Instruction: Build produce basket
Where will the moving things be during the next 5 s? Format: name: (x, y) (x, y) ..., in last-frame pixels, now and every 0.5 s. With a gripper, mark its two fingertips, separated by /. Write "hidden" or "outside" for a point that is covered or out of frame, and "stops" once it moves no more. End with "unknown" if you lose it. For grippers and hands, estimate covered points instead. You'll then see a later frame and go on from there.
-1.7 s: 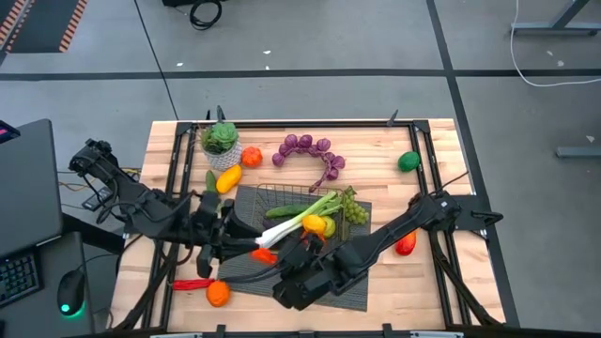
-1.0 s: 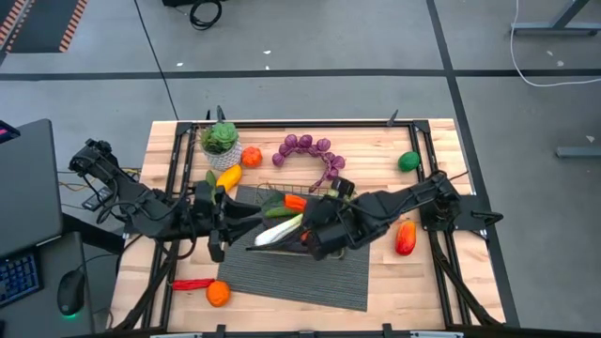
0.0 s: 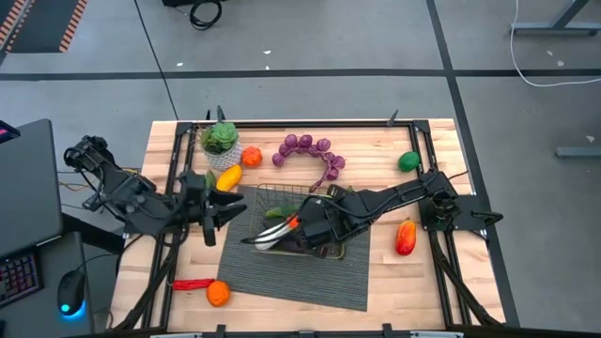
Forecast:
robot's left gripper: (244, 197)/(247, 206) (218, 214)/(223, 223) (217, 238)/(222, 246) (216, 242)/(222, 248) (222, 246)/(227, 252) (222, 247)/(228, 252) (222, 255)/(227, 261) (203, 274)/(205, 284) (195, 268)/(198, 290) (190, 277)/(193, 298) (189, 283)/(191, 293)
robot's right gripper: (314, 227)/(320, 212) (333, 273)/(344, 258) (344, 295)/(356, 283) (346, 296)/(358, 285) (354, 290)/(364, 279) (359, 278)/(368, 266) (361, 274)/(371, 264) (364, 253)/(378, 243) (363, 253)/(378, 242) (367, 259)/(382, 246) (368, 262)/(383, 249)

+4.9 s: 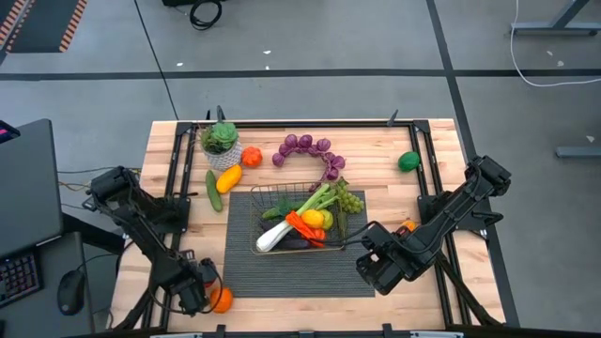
red chili pepper: (193, 284) (211, 280) (237, 262) (267, 222) (276, 206) stops
robot's left gripper: (191, 280)/(193, 293) (195, 288)/(197, 293) (248, 265)/(250, 271) (272, 215)/(276, 222) (265, 223)/(272, 235) (248, 260)/(251, 271) (220, 279)/(226, 291) (207, 294)/(226, 306) (210, 301)/(233, 307) (209, 298)/(232, 303) (213, 295)/(235, 300)
robot's right gripper: (367, 261)/(383, 248) (368, 262)/(383, 249) (370, 265)/(385, 251) (370, 261)/(384, 249) (370, 261)/(383, 249) (366, 261)/(379, 249) (361, 272)/(372, 258) (359, 273)/(370, 259) (364, 277)/(369, 259) (368, 276)/(373, 258) (370, 274)/(374, 255)

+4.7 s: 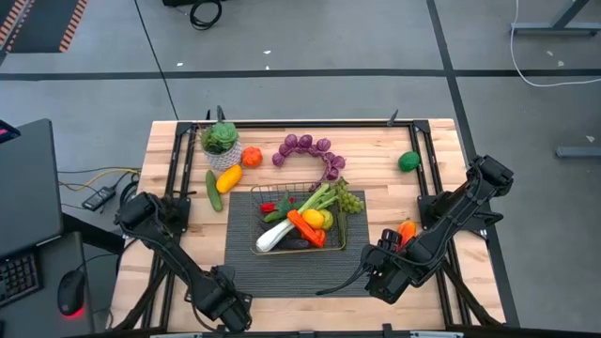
round orange: hidden hidden hidden (278, 239) (297, 204) (292, 201) stops
robot's left gripper: (210, 298)/(232, 303) (214, 295)/(234, 300) (225, 293)/(245, 299) (263, 239)/(283, 249) (294, 196)/(310, 211) (295, 188)/(312, 203) (295, 189)/(313, 208) (297, 192)/(318, 207) (312, 188)/(332, 202) (297, 171)/(312, 189) (274, 150)/(284, 169)
robot's right gripper: (369, 275)/(374, 256) (369, 273)/(374, 255) (377, 267)/(383, 249) (381, 265)/(388, 248) (381, 259)/(390, 244) (386, 248)/(395, 233) (386, 248)/(395, 232) (387, 248)/(396, 233) (379, 240)/(388, 225) (365, 226)/(375, 213) (343, 209)/(352, 199)

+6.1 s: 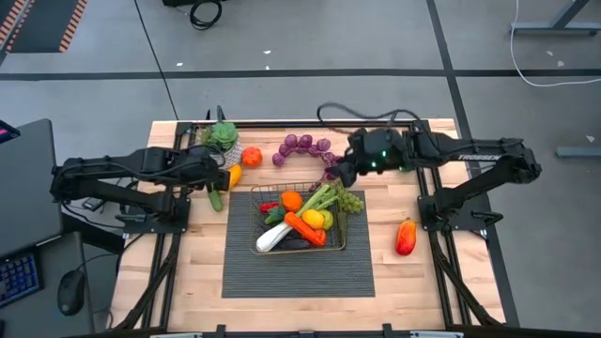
green cucumber: (213, 191) (213, 191) (213, 191) (213, 191) (214, 193) (215, 194) (219, 185) (223, 176) (233, 170) (265, 175) (289, 188)
robot's left gripper: (209, 178)/(225, 180) (208, 185)/(225, 185) (209, 186)/(227, 184) (208, 187)/(225, 187) (203, 200)/(219, 201) (205, 201)/(221, 201) (205, 207)/(216, 208) (207, 201)/(215, 203) (230, 189)/(237, 190) (264, 186)/(269, 189) (279, 205)/(287, 215)
robot's right gripper: (326, 170)/(335, 162) (323, 156)/(329, 147) (325, 143)/(330, 133) (327, 139)/(332, 129) (327, 137)/(333, 129) (327, 136)/(333, 130) (326, 139)/(332, 132) (326, 142)/(332, 135) (327, 142)/(333, 136) (327, 144)/(332, 140) (346, 162)/(352, 155)

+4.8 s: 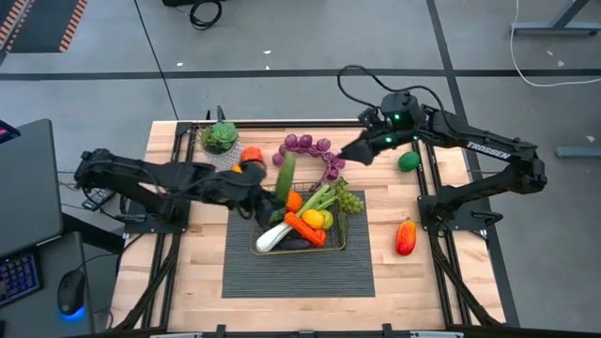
green cucumber: (285, 178) (297, 201) (309, 224) stops
robot's left gripper: (279, 198)/(285, 203) (263, 202)/(276, 212) (236, 194)/(253, 199) (234, 177)/(247, 179) (242, 153)/(248, 158) (236, 137)/(235, 145) (232, 129)/(226, 139) (230, 129)/(223, 139) (233, 150)/(241, 154) (234, 164)/(250, 162) (245, 177)/(262, 176)
robot's right gripper: (336, 156)/(341, 151) (350, 164)/(356, 156) (336, 154)/(342, 145) (314, 156)/(320, 145) (294, 156)/(303, 142) (275, 174)/(284, 161) (254, 181)/(266, 169) (256, 182)/(268, 169) (281, 171)/(294, 158) (320, 151)/(332, 138) (357, 138)/(369, 123)

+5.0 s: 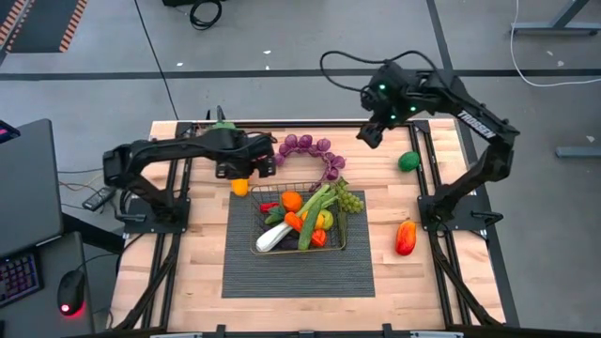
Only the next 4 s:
orange carrot: (298, 225) (298, 225) (298, 225) (298, 225) (298, 225) (298, 225) (305, 229) (316, 235) (318, 237)
red chili pepper: (277, 205) (277, 205) (277, 205) (277, 205) (277, 205) (277, 205) (281, 210) (289, 218) (290, 220)
round orange: (291, 201) (291, 201) (291, 201) (291, 201) (291, 201) (291, 201) (296, 205) (304, 212) hidden
green cucumber: (309, 224) (309, 224) (309, 224) (309, 224) (309, 224) (309, 224) (316, 228) (328, 233) (331, 234)
yellow mango: (239, 180) (239, 180) (239, 180) (238, 180) (238, 180) (245, 184) (259, 179) (274, 168) (300, 210)
wire basket: (298, 219) (298, 219) (298, 219) (298, 219) (298, 219) (298, 219) (303, 223) (313, 229) (315, 230)
white and green celery: (295, 219) (295, 219) (295, 219) (295, 219) (295, 219) (295, 219) (301, 223) (311, 229) (313, 230)
dark purple eggplant: (288, 241) (288, 241) (288, 241) (288, 241) (288, 241) (288, 241) (296, 245) (308, 252) (311, 253)
yellow lemon: (313, 219) (313, 219) (313, 219) (313, 219) (313, 219) (313, 219) (318, 221) (328, 225) (330, 226)
yellow-green round fruit: (324, 220) (324, 220) (324, 220) (324, 220) (324, 220) (324, 220) (330, 222) (339, 225) (341, 225)
red-orange bell pepper: (316, 238) (316, 238) (316, 238) (316, 238) (316, 238) (316, 238) (324, 240) (336, 243) (338, 244)
dark green cucumber: (285, 213) (285, 213) (285, 213) (285, 213) (285, 213) (285, 213) (290, 218) (299, 226) (300, 227)
robot's left gripper: (245, 177)/(262, 176) (232, 182)/(250, 178) (231, 183)/(248, 179) (228, 181)/(244, 178) (228, 184)/(244, 181) (234, 186)/(244, 185) (252, 181)/(263, 180) (254, 164)/(266, 164) (292, 206)/(303, 204)
robot's right gripper: (357, 138)/(369, 123) (373, 133)/(382, 115) (374, 134)/(383, 117) (371, 132)/(383, 117) (369, 129)/(382, 116) (369, 129)/(381, 114) (372, 125)/(384, 109) (376, 125)/(388, 109) (385, 124)/(396, 106)

